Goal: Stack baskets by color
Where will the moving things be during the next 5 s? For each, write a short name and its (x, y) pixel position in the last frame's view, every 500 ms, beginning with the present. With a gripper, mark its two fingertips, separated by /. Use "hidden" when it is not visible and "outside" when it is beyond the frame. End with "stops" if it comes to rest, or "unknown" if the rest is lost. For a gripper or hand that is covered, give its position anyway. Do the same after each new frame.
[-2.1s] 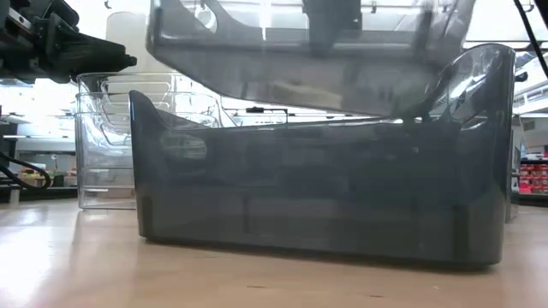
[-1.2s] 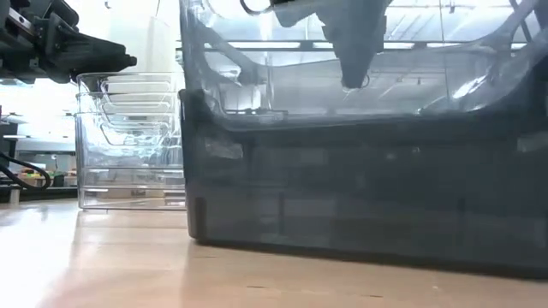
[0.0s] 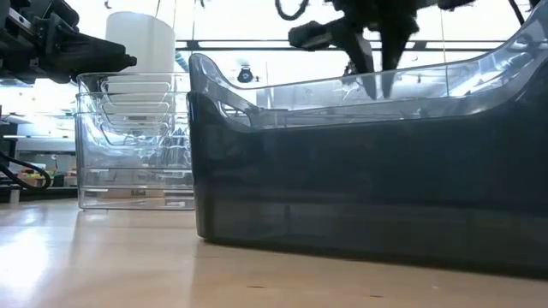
smoky gray plastic basket: (387, 149) (387, 149) (387, 149) (387, 149) (388, 144) (385, 132) (370, 128) (362, 124) (363, 117) (364, 110) (364, 107)
smoky gray plastic basket: (389, 183) (389, 183) (389, 183) (389, 183) (389, 178) (385, 167) (369, 169) (360, 171) (362, 167) (363, 164) (364, 163)
robot's right gripper: (374, 105)/(364, 106) (390, 138)/(382, 139) (397, 137)/(380, 139) (420, 146)/(389, 151) (412, 164)/(380, 169) (406, 175)/(386, 178) (408, 177)/(405, 177) (429, 166)/(428, 167) (443, 124)/(442, 124) (416, 71)/(415, 71) (388, 17)/(389, 17)

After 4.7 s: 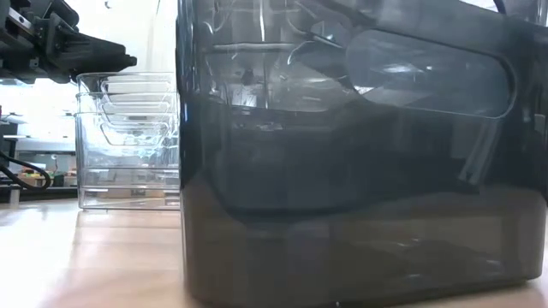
smoky gray plastic basket: (364, 107) (364, 107) (364, 107) (384, 113) (417, 123) (437, 128) stops
smoky gray plastic basket: (364, 163) (364, 163) (364, 163) (384, 166) (417, 172) (437, 175) stops
robot's right gripper: (416, 56)/(416, 57) (348, 1)/(349, 2) (339, 18)/(340, 18) (415, 40)/(416, 40) (458, 47)/(463, 49) (437, 43)/(453, 52) (385, 73)/(387, 74) (381, 36)/(381, 36) (395, 69)/(395, 69) (407, 94)/(407, 94) (413, 99)/(413, 99)

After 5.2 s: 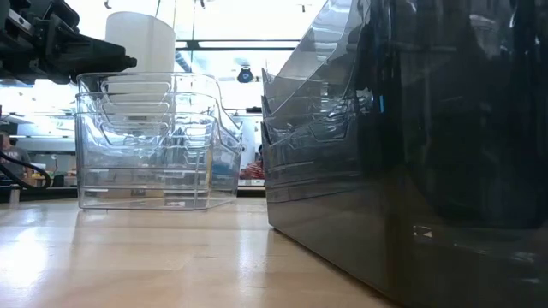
robot's right gripper: (415, 106)/(416, 106) (418, 109)/(418, 109) (416, 73)/(416, 73) (414, 74)/(414, 74) (413, 83)/(413, 83) stops

